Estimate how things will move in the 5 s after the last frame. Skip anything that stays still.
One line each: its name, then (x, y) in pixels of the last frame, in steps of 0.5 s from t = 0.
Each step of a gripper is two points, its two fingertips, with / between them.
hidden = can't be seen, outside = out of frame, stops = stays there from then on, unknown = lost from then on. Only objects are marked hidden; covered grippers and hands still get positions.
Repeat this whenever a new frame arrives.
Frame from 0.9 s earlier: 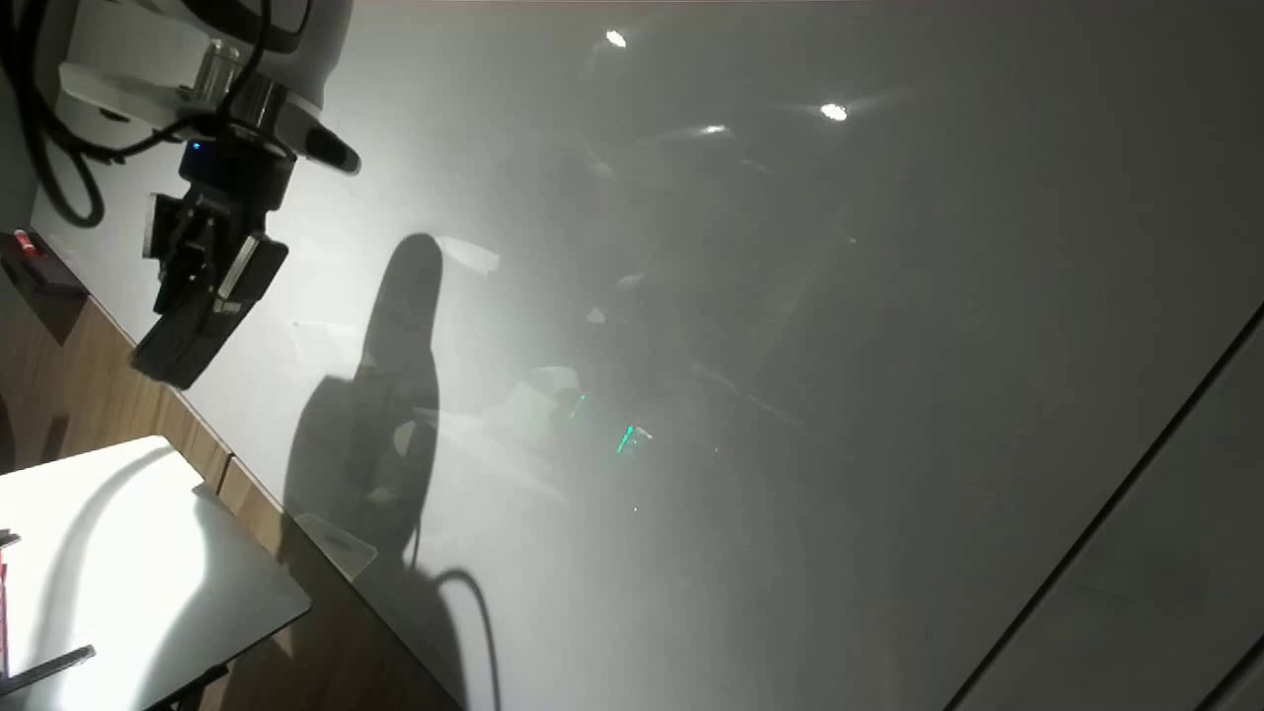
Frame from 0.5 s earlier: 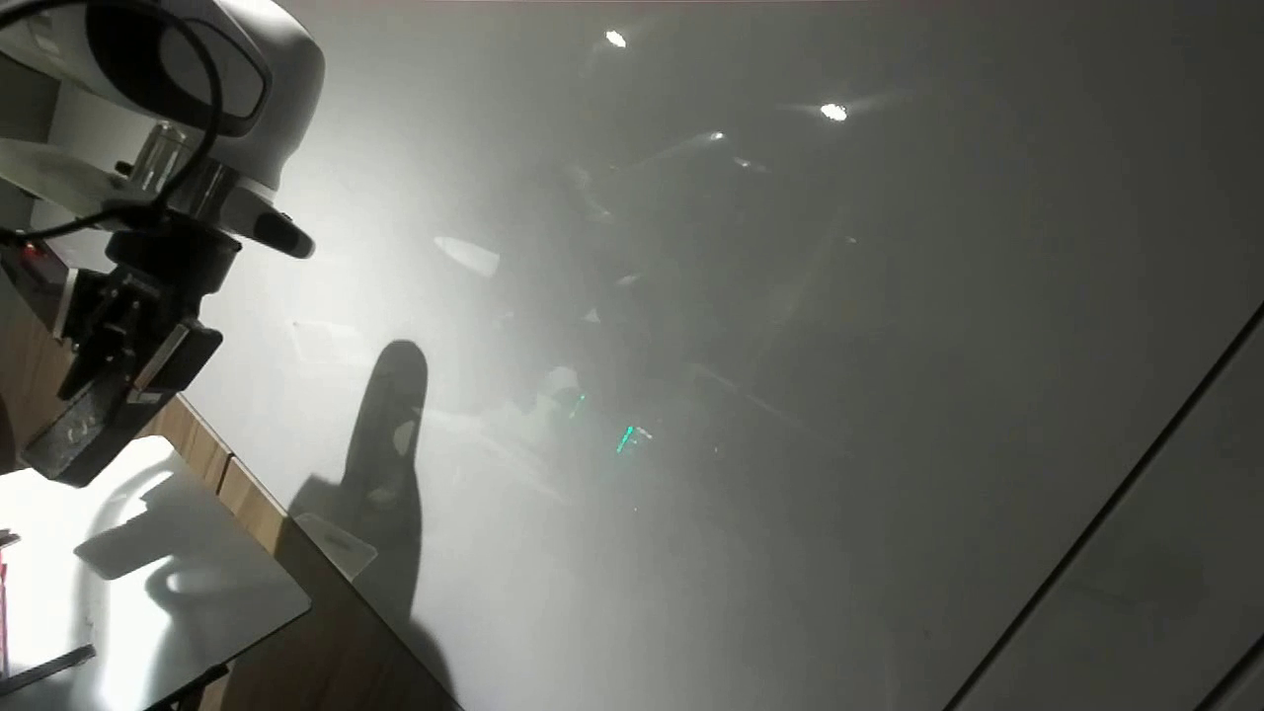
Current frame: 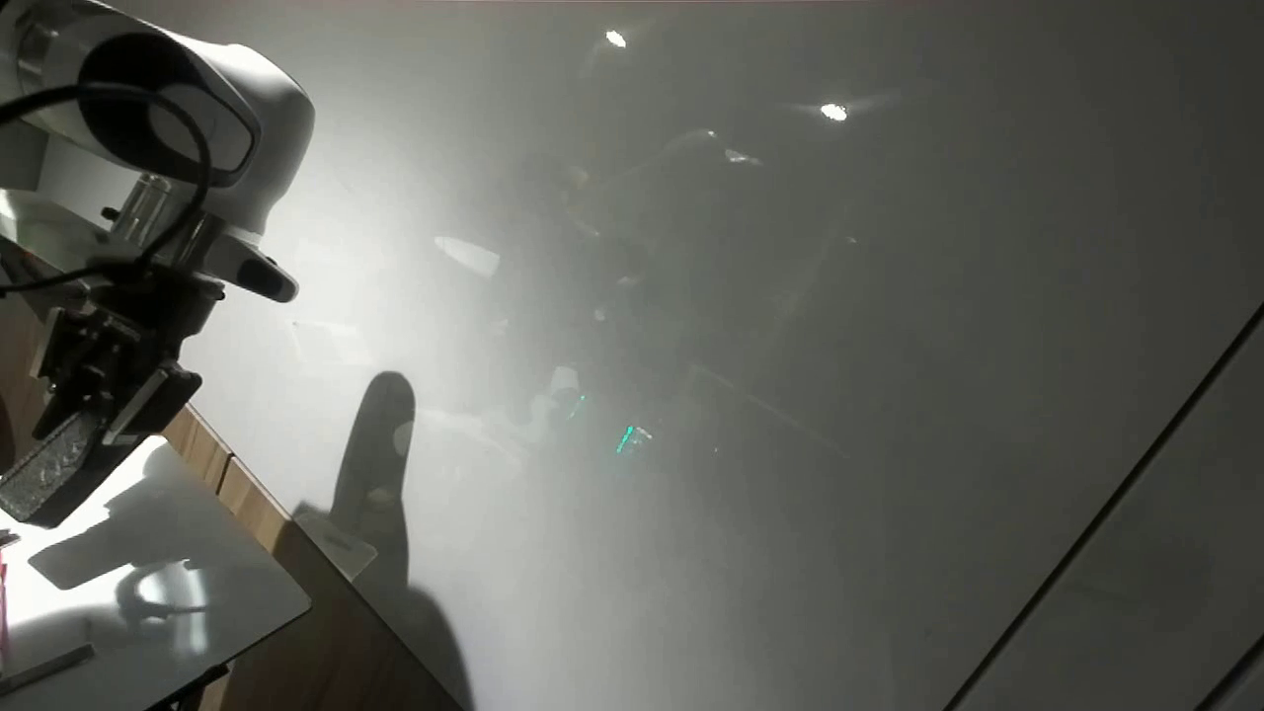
dark grey pencil case: (69, 466) (130, 496) (138, 506) (142, 514) (146, 516) (150, 518) (152, 519) (152, 519) (152, 519) (154, 520) (180, 517)
gripper: (94, 467)/(54, 441) (149, 503)/(116, 475) (162, 515)/(131, 488) (164, 517)/(130, 488) (179, 521)/(124, 474) (191, 513)/(136, 468) (216, 484)/(160, 443) (226, 487)/(169, 447) (228, 504)/(172, 466) (224, 501)/(191, 478) (241, 497)/(210, 474)

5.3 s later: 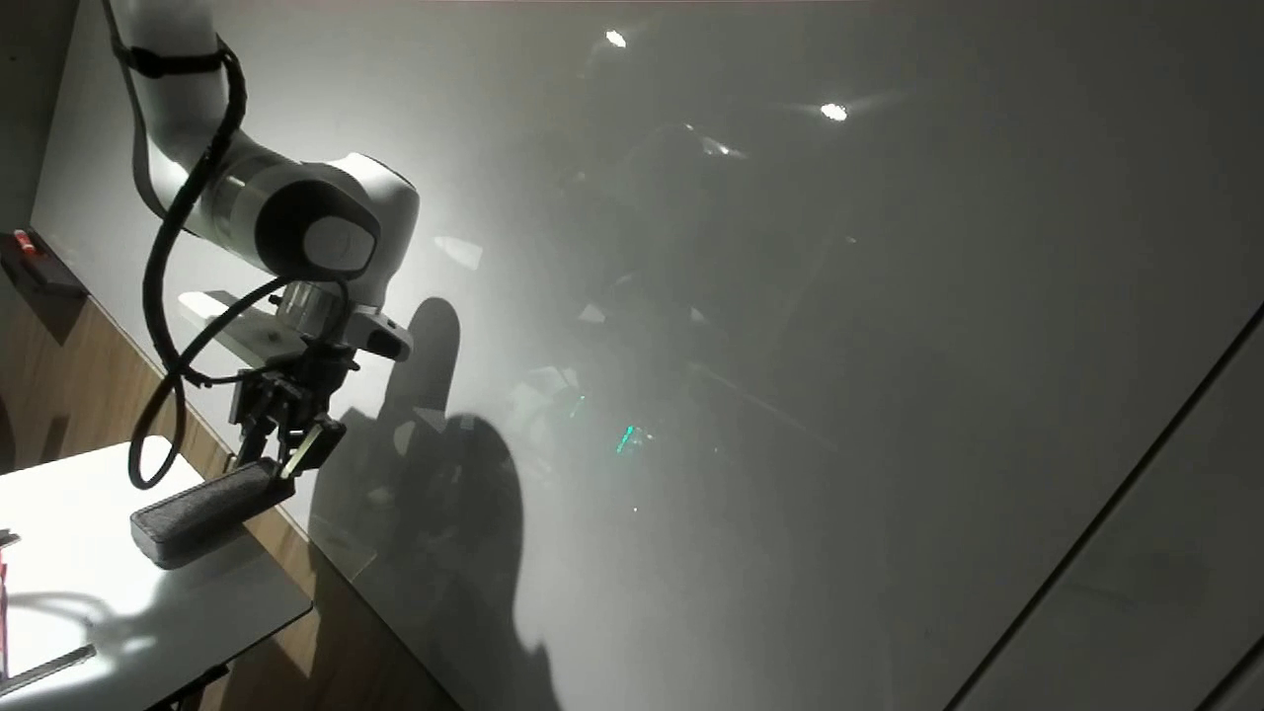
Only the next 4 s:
dark grey pencil case: (211, 511) (191, 515) (174, 517) stops
gripper: (275, 494)/(247, 472) (264, 521)/(242, 496) (239, 500)/(218, 476) (241, 498)/(213, 467) (250, 486)/(212, 445) (260, 389)/(211, 353) (268, 280)/(202, 236) (256, 267)/(184, 220) (256, 267)/(184, 220)

